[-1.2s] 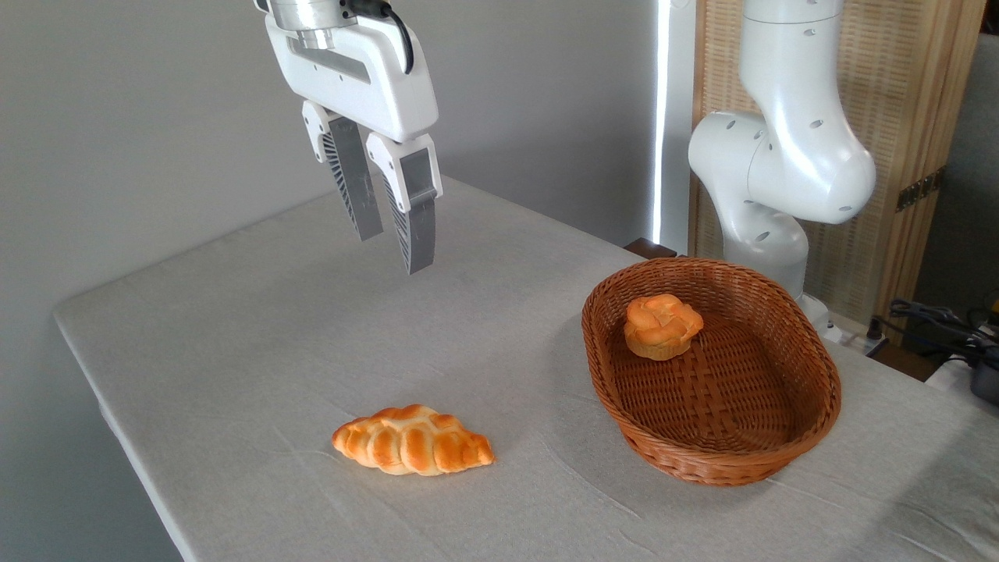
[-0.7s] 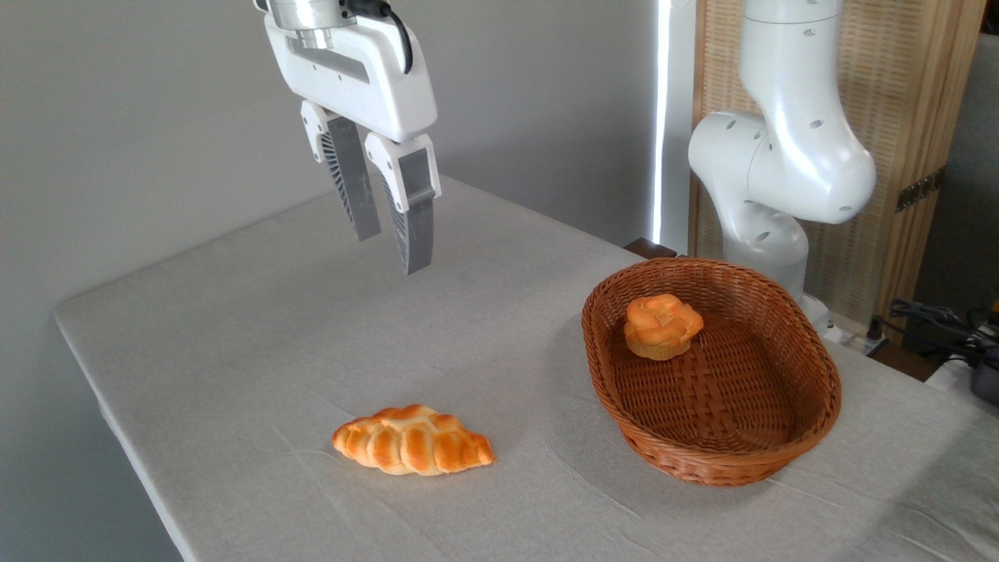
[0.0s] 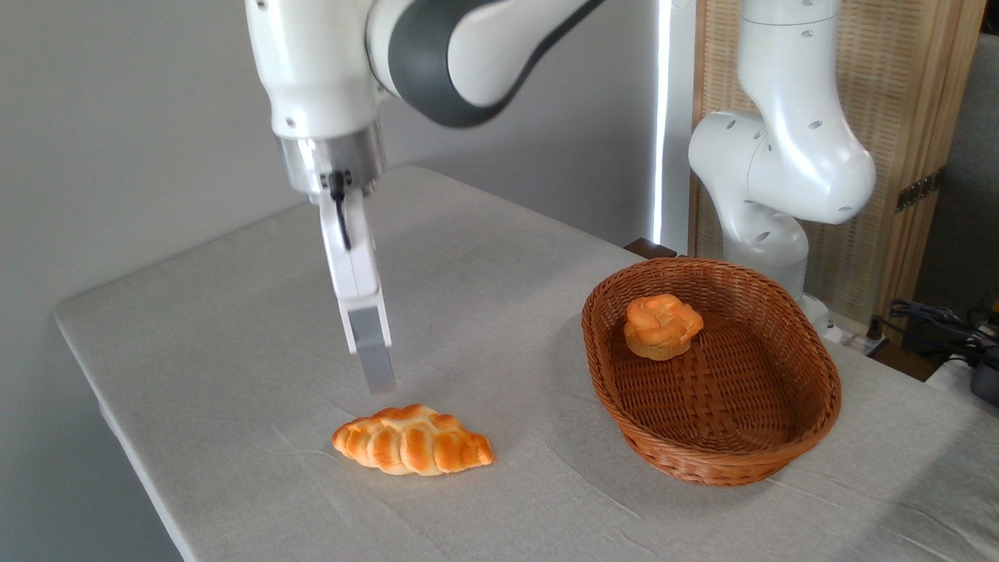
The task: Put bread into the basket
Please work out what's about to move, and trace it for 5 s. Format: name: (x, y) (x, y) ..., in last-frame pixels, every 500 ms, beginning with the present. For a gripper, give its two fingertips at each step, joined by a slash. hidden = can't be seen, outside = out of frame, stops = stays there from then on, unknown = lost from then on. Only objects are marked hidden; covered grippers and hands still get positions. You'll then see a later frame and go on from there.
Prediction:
long braided bread: (412, 442) (412, 442) (412, 442) (447, 394) (490, 333) (534, 273) (601, 298) (668, 323) (700, 349) (709, 376) (716, 398)
robot gripper: (382, 393)/(379, 353) (412, 451)/(418, 398) (404, 473)/(414, 415) (440, 424)/(446, 373) (487, 357)/(486, 316) (534, 290)/(526, 259) (603, 315)/(589, 283) (673, 340)/(651, 307) (678, 333)/(651, 296) (639, 305)/(608, 262) (578, 278)/(540, 232)

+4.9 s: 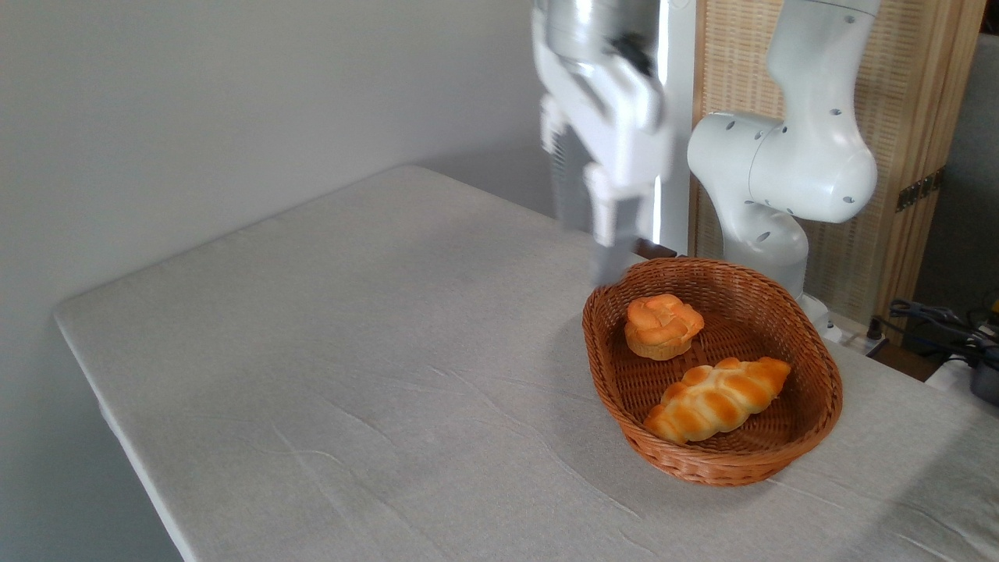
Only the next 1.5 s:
robot gripper: (609, 283)/(574, 234) (453, 259)/(400, 222) (408, 273)/(353, 239) (416, 279)/(365, 246)

